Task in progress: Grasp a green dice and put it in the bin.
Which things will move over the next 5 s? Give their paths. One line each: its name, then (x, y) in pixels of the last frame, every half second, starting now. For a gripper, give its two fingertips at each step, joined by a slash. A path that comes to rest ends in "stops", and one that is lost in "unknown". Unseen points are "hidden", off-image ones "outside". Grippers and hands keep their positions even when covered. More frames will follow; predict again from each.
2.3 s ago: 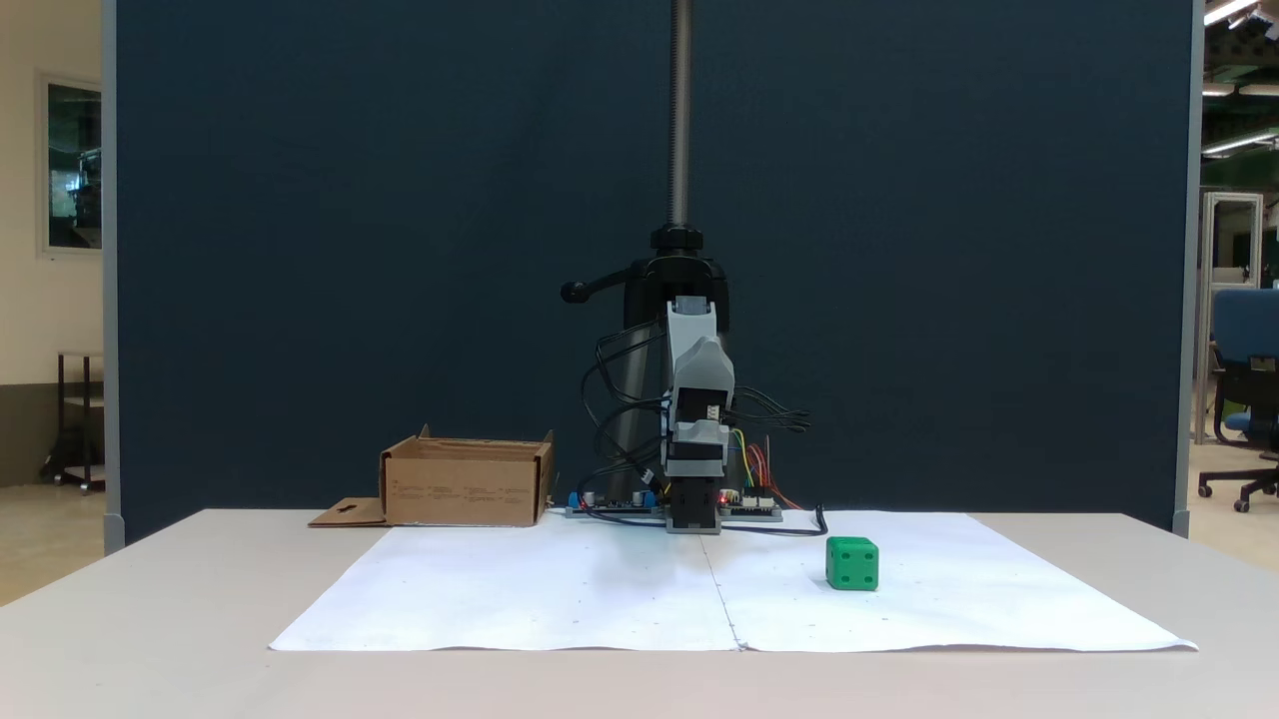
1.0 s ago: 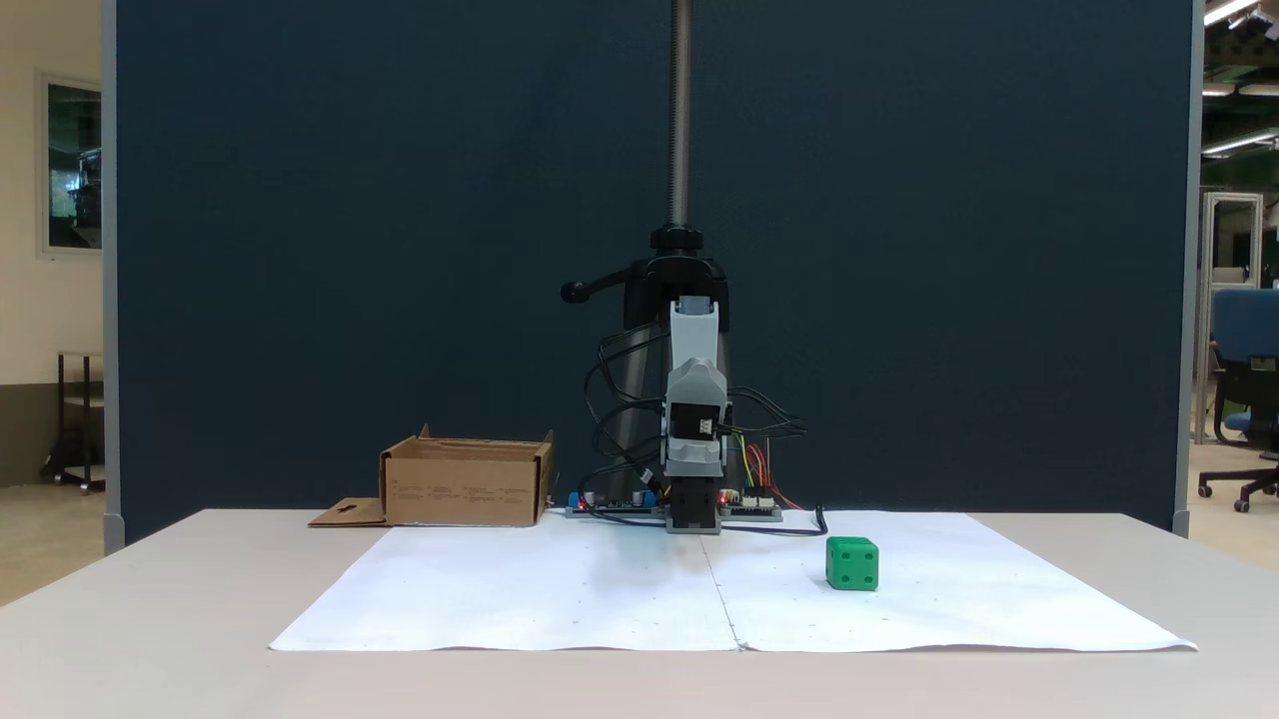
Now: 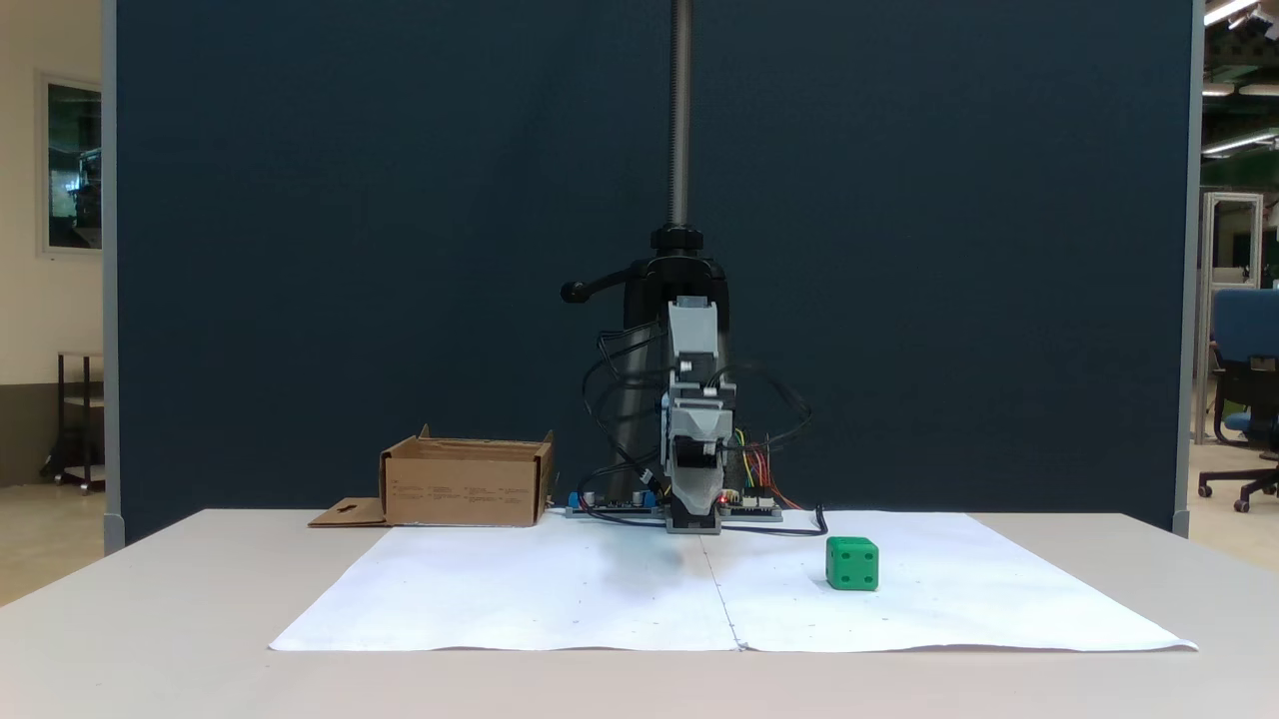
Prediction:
gripper: (717, 439)/(715, 491) (732, 430)/(729, 464) (769, 476)/(769, 472) (816, 504)/(809, 491) (846, 535)/(830, 515) (861, 557)/(845, 538) (863, 572)/(849, 552) (875, 593)/(860, 571) (875, 602)/(862, 580) (872, 607)/(860, 586) (868, 605)/(860, 590)

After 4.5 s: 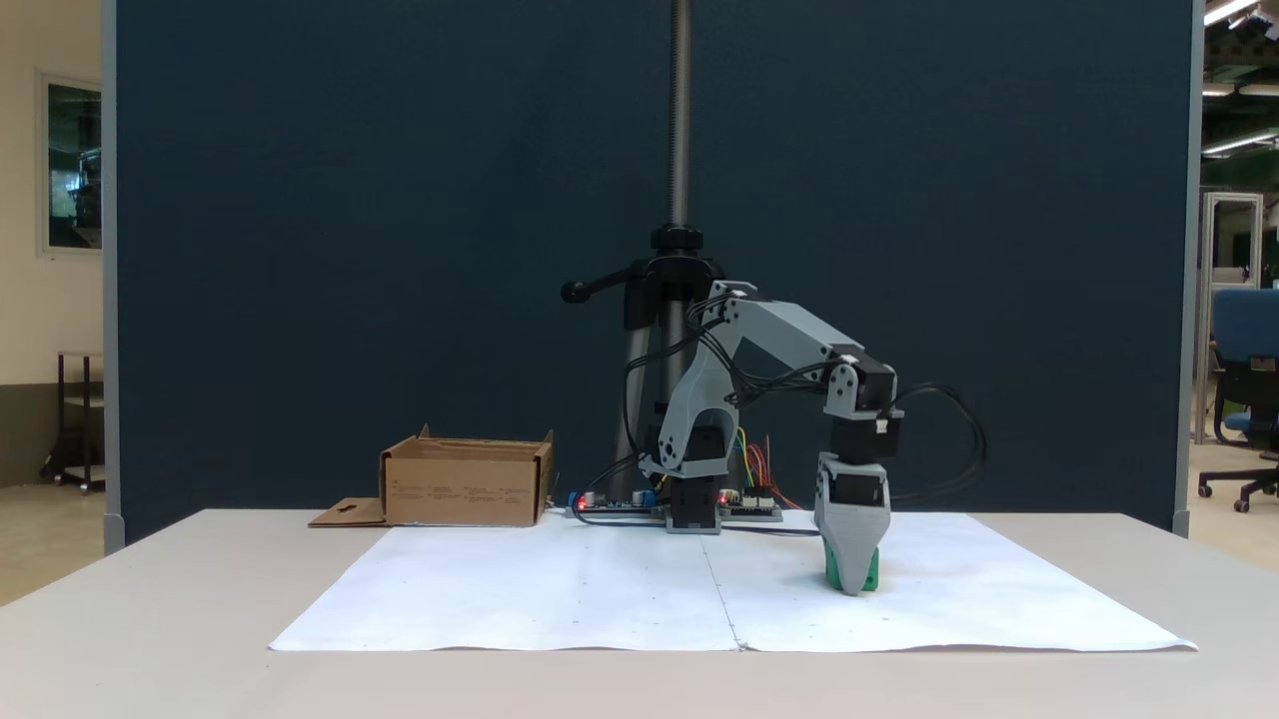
green dice: (851, 563) (851, 563) (849, 563) (733, 503) (639, 466) (545, 428) (470, 397) hidden hidden hidden hidden
gripper: (872, 607)/(860, 586) (868, 605)/(860, 590) (865, 602)/(860, 591) (765, 557)/(778, 553) (496, 468)/(526, 479) (416, 404)/(442, 418) (435, 406)/(459, 417) (436, 449)/(461, 456) (419, 438)/(464, 451) (382, 379)/(427, 406) (444, 370)/(487, 406)

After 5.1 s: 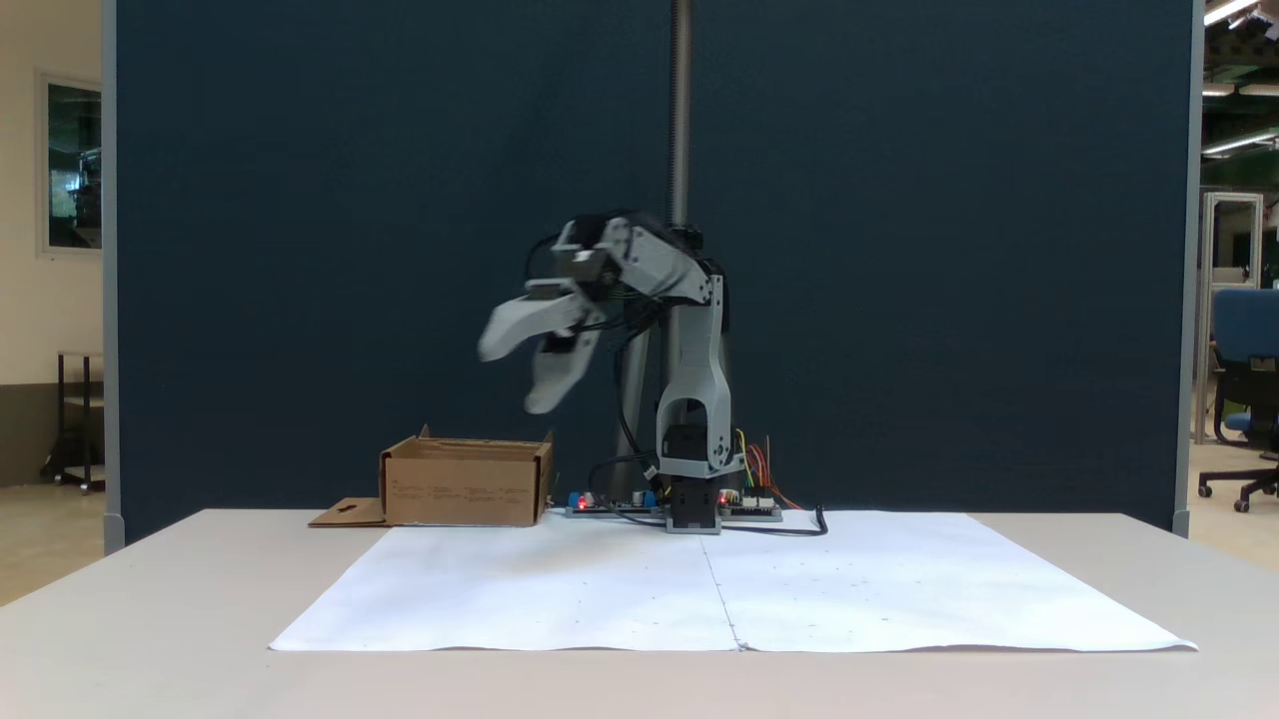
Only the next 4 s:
gripper: (483, 366)/(522, 404) (652, 328)/(664, 378) (724, 337)/(722, 395) (725, 369)/(724, 431) (721, 436)/(721, 495) (718, 410)/(719, 474) (714, 324)/(718, 387) stops

